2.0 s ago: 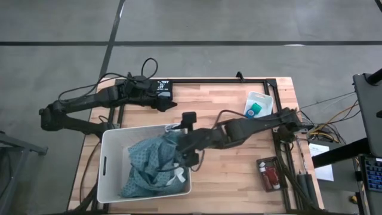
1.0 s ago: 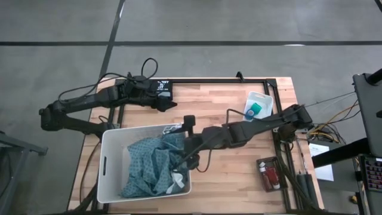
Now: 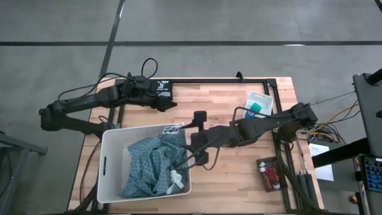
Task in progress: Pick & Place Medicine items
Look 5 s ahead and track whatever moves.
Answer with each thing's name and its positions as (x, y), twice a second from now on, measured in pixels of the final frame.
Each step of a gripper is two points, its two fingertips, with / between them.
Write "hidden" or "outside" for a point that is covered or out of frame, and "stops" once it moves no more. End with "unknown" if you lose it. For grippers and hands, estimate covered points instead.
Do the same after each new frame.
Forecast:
robot's left gripper: (169, 101)/(177, 104) (169, 101)/(177, 104) (169, 101)/(176, 105) (168, 101)/(176, 105) (168, 101)/(176, 105) (168, 101)/(176, 105) (168, 101)/(176, 105) (168, 101)/(176, 105) (168, 102)/(176, 105) (167, 83)/(176, 92) (161, 78)/(170, 90)
robot's right gripper: (180, 144)/(180, 129) (196, 155)/(196, 139) (221, 142)/(222, 127) (241, 136)/(242, 122) (248, 133)/(248, 120) (246, 133)/(246, 120) stops

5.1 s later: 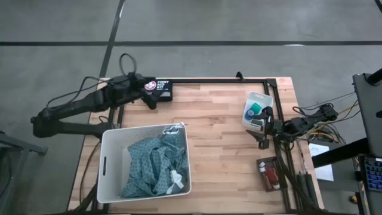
robot's left gripper: (156, 78)/(166, 90) (125, 78)/(136, 87) (119, 84)/(131, 90) (125, 91)/(138, 96) (130, 94)/(141, 99) stops

